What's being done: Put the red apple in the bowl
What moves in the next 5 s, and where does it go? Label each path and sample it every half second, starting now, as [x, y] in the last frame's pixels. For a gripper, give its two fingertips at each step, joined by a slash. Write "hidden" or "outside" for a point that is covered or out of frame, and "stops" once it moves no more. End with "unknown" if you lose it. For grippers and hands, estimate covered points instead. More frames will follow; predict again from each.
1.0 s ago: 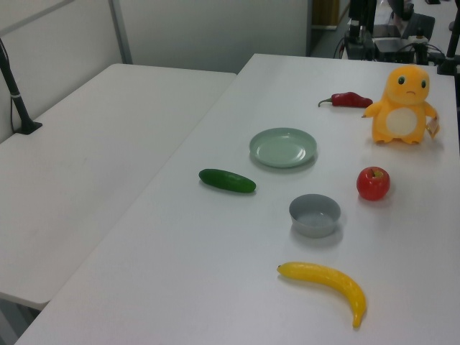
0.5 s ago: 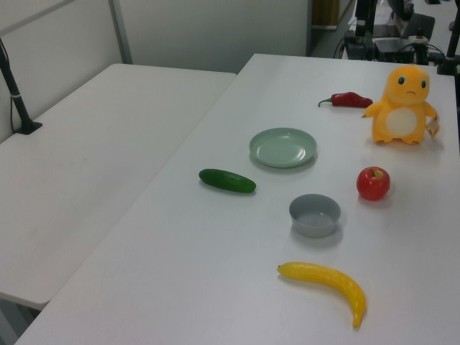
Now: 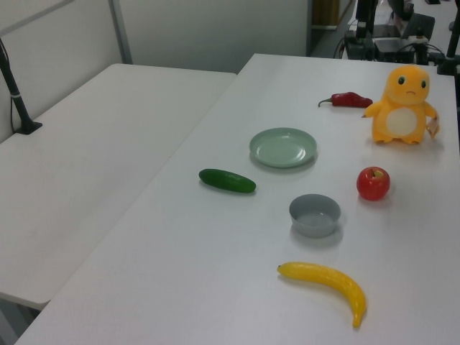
red apple: [373, 183] [373, 183] [373, 183] [373, 183] [373, 183] [373, 183] [373, 183] [373, 183] [372, 183] [369, 181] [365, 177]
gripper: [368, 28]/[361, 38] [369, 39]/[364, 50] [368, 60]/[367, 72] [363, 88]/[362, 102] [378, 111]/[380, 126] [383, 131]/[388, 147] [380, 151]/[386, 169] [376, 163]/[382, 181] [373, 172]/[379, 189] [372, 174]/[377, 189] [370, 173]/[376, 187]

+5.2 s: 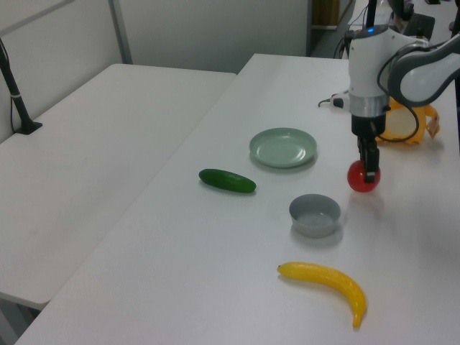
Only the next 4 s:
red apple: [364, 176] [348, 163] [334, 170] [310, 184] [311, 198] [313, 213] stops
gripper: [366, 168]/[370, 183] [349, 154]/[353, 169] [335, 161]/[340, 176] [311, 176]/[315, 192] [310, 182]/[316, 199] [310, 182]/[318, 203] [307, 166]/[311, 187] [331, 120]/[329, 137] [346, 77]/[340, 91]

